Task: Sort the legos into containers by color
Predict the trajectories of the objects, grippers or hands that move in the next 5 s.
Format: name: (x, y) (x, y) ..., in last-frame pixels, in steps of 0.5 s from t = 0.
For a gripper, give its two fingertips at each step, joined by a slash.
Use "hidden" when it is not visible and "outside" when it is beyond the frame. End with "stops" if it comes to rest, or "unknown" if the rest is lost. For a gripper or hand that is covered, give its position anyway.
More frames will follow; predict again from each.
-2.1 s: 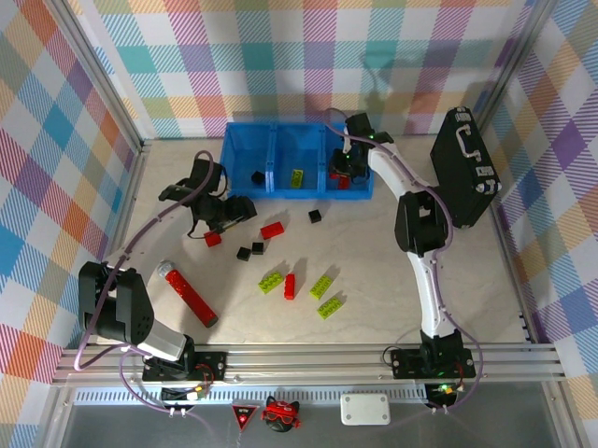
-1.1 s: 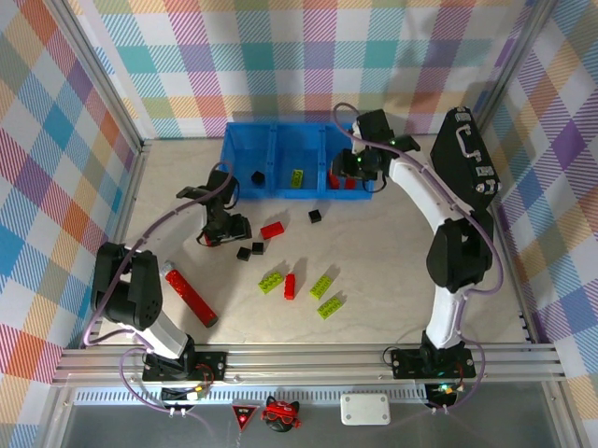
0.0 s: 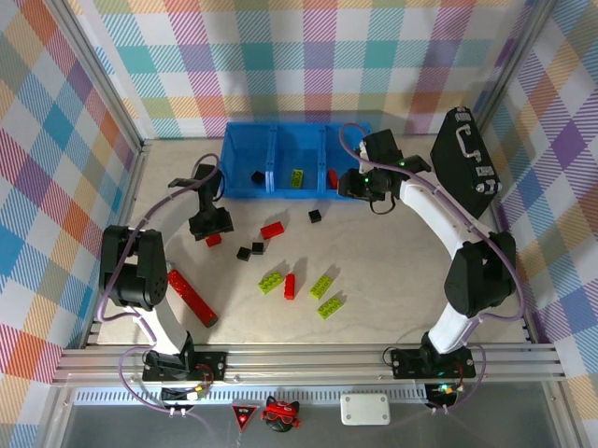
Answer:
red lego brick: (212, 237) (212, 237) (213, 237) (227, 209) (255, 191) (264, 184) (264, 183) (291, 172) (328, 162) (338, 166) (340, 171)
robot's left gripper: (208, 236)/(225, 232) (200, 240)/(220, 232) (205, 240)/(218, 235) (224, 214)/(232, 205) (255, 195)/(258, 184) (264, 190)/(266, 177) (262, 189)/(264, 176) (257, 195)/(264, 175) (235, 206)/(250, 193) (226, 211)/(243, 199) (223, 213)/(241, 201)
robot's right gripper: (342, 191)/(353, 192) (343, 193)/(354, 195) (344, 192)/(355, 194) (321, 206)/(334, 208) (275, 204)/(291, 205) (260, 191)/(274, 192) (260, 189)/(269, 188) (282, 182)/(291, 182) (328, 166)/(337, 168) (336, 171)/(345, 173) (337, 175)/(346, 177)

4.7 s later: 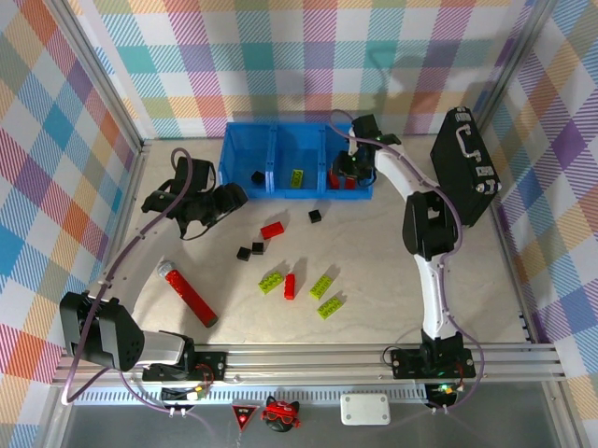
small black lego brick: (258, 248) (258, 248) (258, 248) (258, 248) (258, 248) (258, 248) (256, 250) (254, 250) hidden (258, 180) (258, 184)
robot's left gripper: (223, 212)/(241, 199) (223, 215)/(241, 203) (221, 223)/(240, 213) (237, 227)/(256, 223) (243, 234)/(262, 232) (248, 240)/(266, 240) (249, 248)/(260, 248) (248, 243)/(257, 243) (240, 189)/(249, 188) (244, 172)/(253, 170) (242, 175)/(257, 173)
robot's right gripper: (336, 173)/(346, 175) (338, 176)/(348, 178) (340, 170)/(354, 171) (355, 170)/(370, 173) (356, 197)/(371, 200) (354, 207)/(368, 211) (354, 209)/(369, 212) (354, 209)/(368, 212) (356, 209)/(370, 212) (359, 211)/(374, 214) (353, 218)/(368, 221)

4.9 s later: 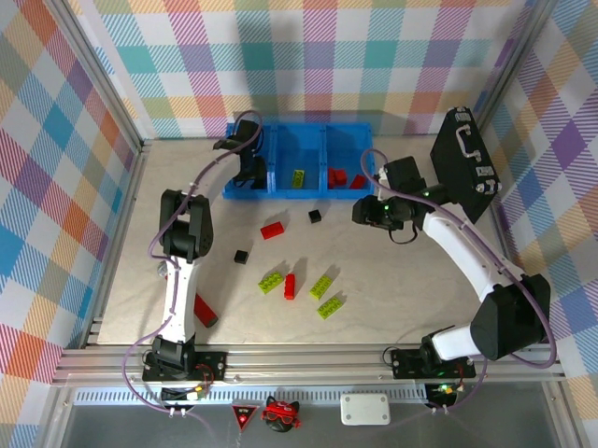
robot's left gripper: (242, 175)/(258, 173) (234, 189)/(250, 187) (230, 237)/(246, 235) (237, 253)/(252, 252) (232, 257)/(247, 257) (234, 259)/(246, 259) (237, 255)/(246, 255) (243, 206)/(252, 205) (241, 179)/(250, 179) (240, 176)/(251, 176) (239, 168)/(255, 166)
robot's right gripper: (355, 217)/(370, 220) (340, 226)/(355, 228) (336, 228)/(351, 230) (335, 228)/(350, 229) (334, 229)/(349, 230) (334, 229)/(348, 230) (334, 230)/(349, 232) (337, 231)/(352, 233) stops

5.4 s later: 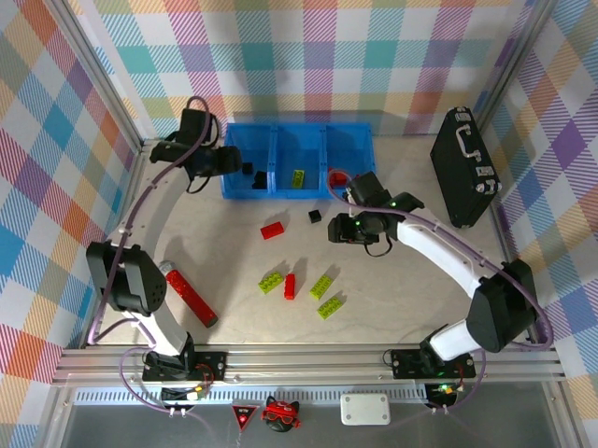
robot's left gripper: (216, 165)/(234, 162) (201, 200)/(219, 196) (203, 195)/(219, 189) (203, 195)/(219, 189) (200, 195)/(216, 189) (199, 196)/(216, 190) (199, 198)/(216, 192) (195, 196)/(211, 190) (196, 197)/(212, 191) (196, 197)/(213, 191) (203, 200)/(219, 194)
robot's right gripper: (333, 236)/(348, 237) (320, 218)/(335, 217) (312, 215)/(326, 213) (284, 218)/(299, 214) (259, 235)/(285, 226) (259, 234)/(285, 223) (264, 236)/(283, 228) (268, 220)/(286, 212) (306, 184)/(326, 179) (337, 163)/(355, 162) (334, 164)/(354, 163)

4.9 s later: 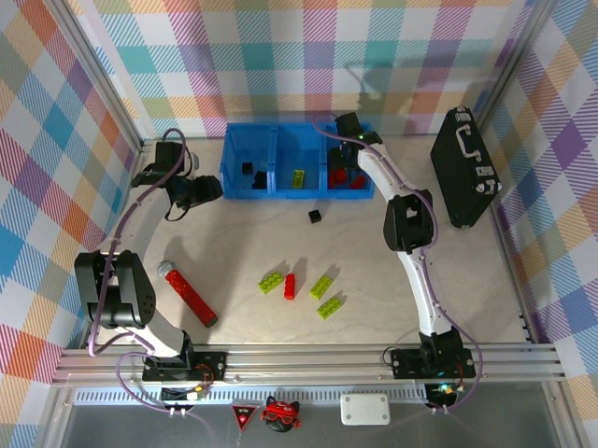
lime green lego brick: (271, 282) (271, 282) (271, 282) (271, 282) (271, 282) (272, 281) hidden hidden hidden hidden (308, 180)
robot's left gripper: (201, 198)/(217, 192) (215, 207)/(232, 202) (242, 244)/(261, 242) (250, 274)/(269, 278) (256, 282)/(275, 288) (266, 281)/(276, 285) (269, 257)/(277, 261) (290, 202)/(298, 204) (297, 179)/(305, 179) (302, 180)/(311, 179) (301, 178)/(315, 177)
robot's right gripper: (334, 165)/(353, 164) (336, 163)/(357, 162) (337, 164)/(360, 164) (345, 190)/(367, 191) (347, 195)/(369, 197) (351, 199)/(374, 200) (354, 202)/(377, 204) (358, 210)/(381, 211) (364, 213)/(387, 215) (366, 217)/(390, 218) (369, 219)/(392, 221)

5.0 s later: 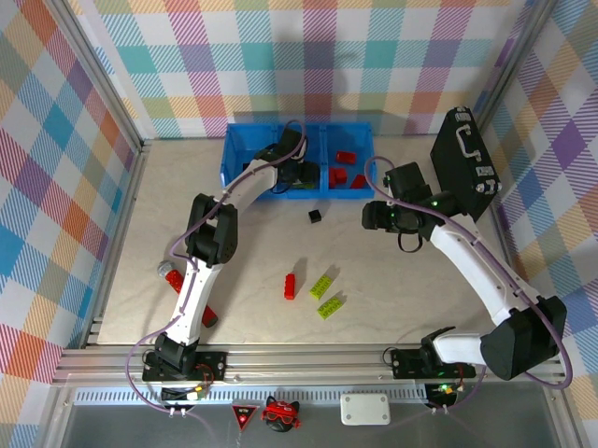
lime green lego brick: (321, 287) (321, 287) (321, 287) (321, 287) (320, 284) (314, 271) (306, 246) (294, 185) (290, 180) stops
robot's left gripper: (301, 178)/(315, 177) (287, 156)/(303, 155) (262, 197)/(279, 196) (239, 218)/(256, 216) (234, 222)/(251, 222) (234, 221)/(250, 222) (231, 221)/(248, 221) (228, 220)/(245, 220) (229, 221)/(245, 222) (232, 222)/(249, 223) (237, 225)/(253, 225)
robot's right gripper: (369, 219)/(392, 221) (351, 224)/(373, 224) (323, 254)/(344, 251) (314, 280)/(336, 285) (314, 284)/(332, 291) (314, 283)/(323, 287) (302, 244)/(312, 246) (289, 180)/(297, 181) (284, 179)/(293, 180) (285, 176)/(298, 177) (291, 189)/(305, 188)

